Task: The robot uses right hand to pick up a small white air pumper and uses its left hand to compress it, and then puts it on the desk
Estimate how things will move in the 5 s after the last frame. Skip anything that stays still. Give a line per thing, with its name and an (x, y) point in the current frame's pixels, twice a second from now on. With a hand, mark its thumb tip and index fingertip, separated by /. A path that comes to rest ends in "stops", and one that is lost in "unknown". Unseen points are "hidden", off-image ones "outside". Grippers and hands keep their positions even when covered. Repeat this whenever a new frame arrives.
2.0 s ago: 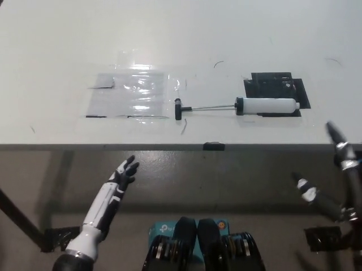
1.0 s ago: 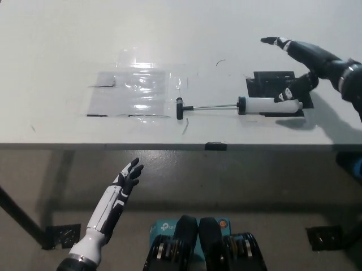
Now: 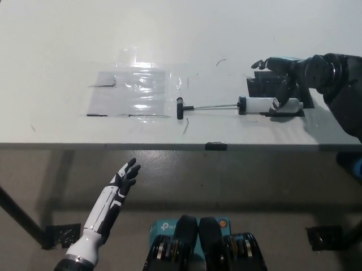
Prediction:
white air pump with black handle: (242, 106) (242, 106) (242, 106) (242, 106) (242, 106) (238, 107) (237, 85) (237, 79) stops
left robot hand: (118, 173)/(135, 159) (117, 173)/(134, 158) (116, 172)/(133, 158) (115, 171)/(133, 157) (114, 171)/(132, 156) (113, 170)/(131, 155) (112, 169)/(130, 154) (110, 166)/(128, 152) (110, 170)/(128, 155) (110, 171)/(127, 156) (109, 175)/(126, 160)
right robot hand: (270, 113)/(252, 67) (271, 113)/(253, 70) (268, 117)/(249, 75) (263, 120)/(245, 79) (265, 121)/(247, 83) (260, 116)/(249, 85) (254, 108)/(244, 74) (260, 96)/(247, 71) (261, 97)/(249, 67) (248, 94)/(241, 51) (239, 93)/(236, 45)

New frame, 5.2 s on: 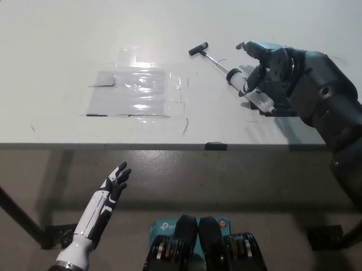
white air pump with black handle: (236, 79) (235, 79) (230, 83) (223, 88) (222, 86) (219, 87) (216, 91) (209, 105) (218, 112) (217, 122) (206, 142)
left robot hand: (108, 178)/(126, 163) (108, 178)/(125, 163) (108, 180)/(126, 165) (108, 182)/(127, 167) (108, 181)/(127, 166) (106, 180)/(125, 164) (103, 174)/(121, 158) (86, 165)/(104, 148) (52, 139)/(69, 117) (44, 109)/(59, 84) (70, 103)/(87, 79)
right robot hand: (239, 95)/(236, 47) (239, 103)/(239, 57) (235, 111)/(235, 67) (232, 118)/(232, 77) (240, 106)/(240, 82) (243, 104)/(245, 80) (237, 107)/(238, 84) (232, 120)/(231, 98) (244, 130)/(243, 105) (246, 143)/(240, 117) (239, 162)/(231, 136)

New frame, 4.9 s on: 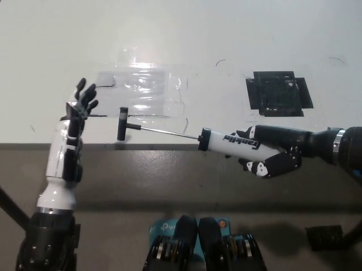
white air pump with black handle: (207, 140) (204, 148) (199, 158) (196, 159) (196, 158) (192, 153) (193, 154) (211, 143) (250, 114) (276, 83) (281, 83)
left robot hand: (67, 103)/(84, 79) (82, 102)/(99, 79) (94, 102)/(112, 79) (101, 99)/(119, 77) (105, 97)/(124, 75) (122, 90)/(142, 67) (136, 86)/(157, 62) (108, 92)/(128, 68) (62, 116)/(80, 93) (63, 142)/(81, 121) (65, 147)/(84, 126)
right robot hand: (239, 161)/(232, 134) (236, 168)/(229, 142) (233, 176)/(226, 149) (229, 177)/(220, 149) (223, 174)/(215, 147) (207, 167)/(198, 141) (199, 168)/(190, 142) (215, 159)/(208, 131) (253, 130)/(248, 102) (277, 98)/(268, 71) (275, 92)/(261, 63)

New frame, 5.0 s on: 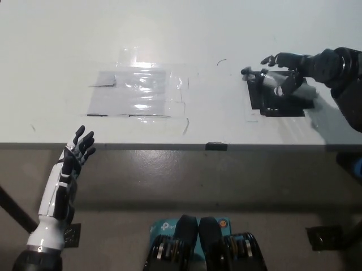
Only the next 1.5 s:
left robot hand: (65, 147)/(84, 126) (66, 147)/(84, 126) (68, 145)/(86, 125) (74, 144)/(92, 124)
right robot hand: (275, 92)/(261, 63) (268, 81)/(251, 39) (265, 87)/(247, 25) (238, 175)/(237, 101)

